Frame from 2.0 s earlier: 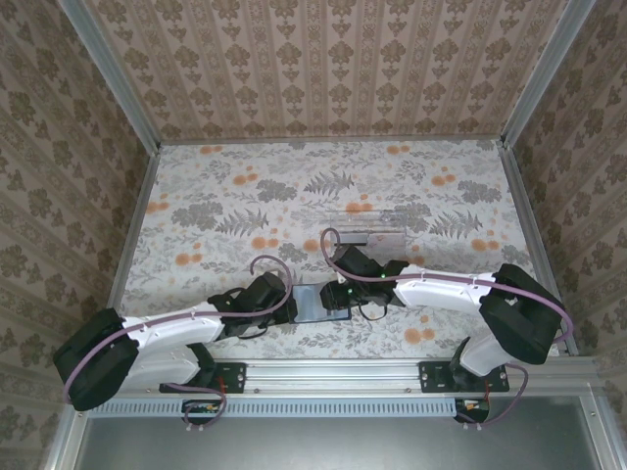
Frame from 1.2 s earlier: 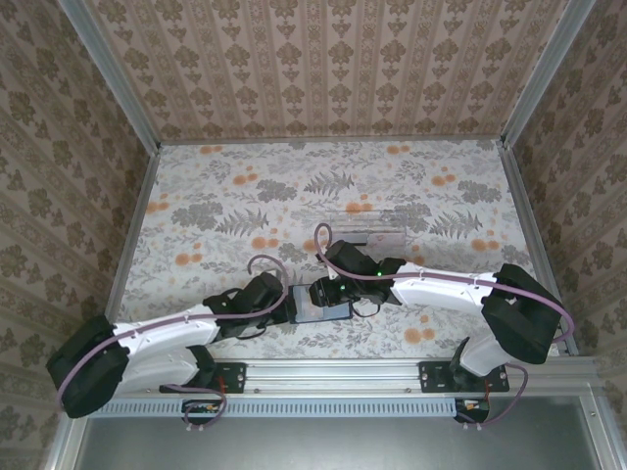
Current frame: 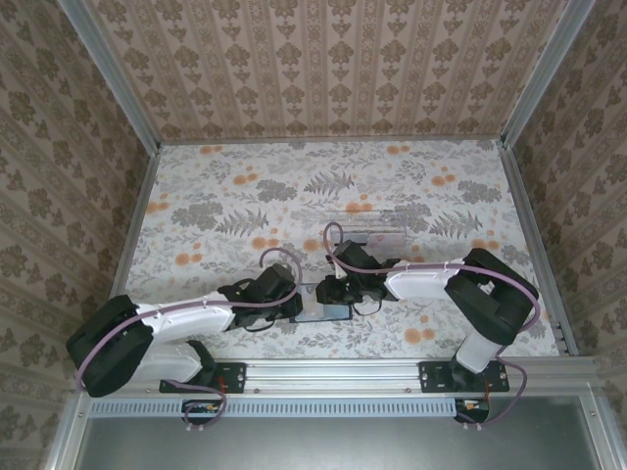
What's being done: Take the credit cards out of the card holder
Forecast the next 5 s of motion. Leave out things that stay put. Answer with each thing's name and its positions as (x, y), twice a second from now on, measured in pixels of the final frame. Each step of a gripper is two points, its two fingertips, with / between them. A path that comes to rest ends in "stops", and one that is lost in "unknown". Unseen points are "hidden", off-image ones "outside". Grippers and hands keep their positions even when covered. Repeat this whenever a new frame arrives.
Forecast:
white patterned credit card: (312, 302) (312, 302) (321, 300) (324, 300) (324, 300) (324, 300) (326, 300) (344, 295) (363, 284) (363, 258) hidden
robot's left gripper: (295, 304)/(298, 303) (295, 305)/(299, 305) (295, 306)/(297, 305) (294, 302)/(297, 301) (304, 302)/(307, 302) (308, 303)/(310, 303) (308, 303)/(310, 303) (306, 304)/(308, 304) (303, 298)/(306, 297) (252, 296)/(279, 292) (238, 302)/(264, 297)
robot's right gripper: (318, 298)/(325, 298) (319, 299)/(320, 299) (328, 297)/(329, 297) (332, 294)/(333, 295) (332, 295)/(334, 296) (330, 296)/(333, 297) (332, 298)/(332, 298) (350, 293)/(350, 293) (371, 284)/(372, 284) (361, 251)/(362, 251) (348, 244)/(349, 244)

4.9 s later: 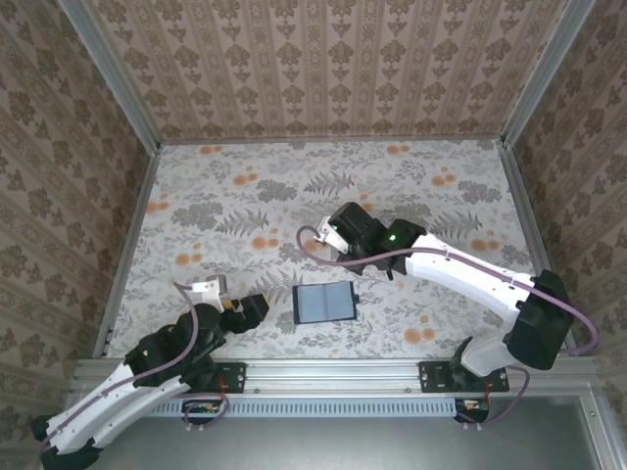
robot's right gripper: (348, 247)/(348, 246) (347, 242)/(347, 241) (350, 238)/(350, 237) (348, 242)/(348, 242) (347, 239)/(347, 238) (350, 231)/(350, 230) (348, 231)/(348, 230) (346, 231)/(346, 231) (349, 232)/(350, 229) (349, 235)/(351, 229) (347, 237)/(352, 222)

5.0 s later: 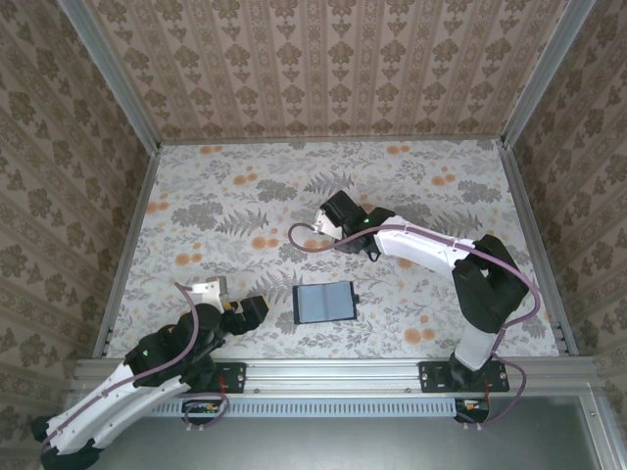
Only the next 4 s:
robot's left gripper: (236, 303)/(263, 298) (236, 303)/(263, 298) (236, 303)/(263, 298) (236, 303)/(263, 298) (227, 301)/(256, 294) (204, 258)/(240, 247) (177, 239)/(211, 227) (164, 236)/(197, 225) (182, 229)/(216, 225)
robot's right gripper: (347, 238)/(352, 223) (352, 235)/(358, 220) (360, 225)/(366, 212) (363, 216)/(373, 203) (392, 222)/(430, 211) (419, 226)/(458, 226) (441, 218)/(477, 226) (430, 218)/(465, 222) (427, 214)/(462, 218)

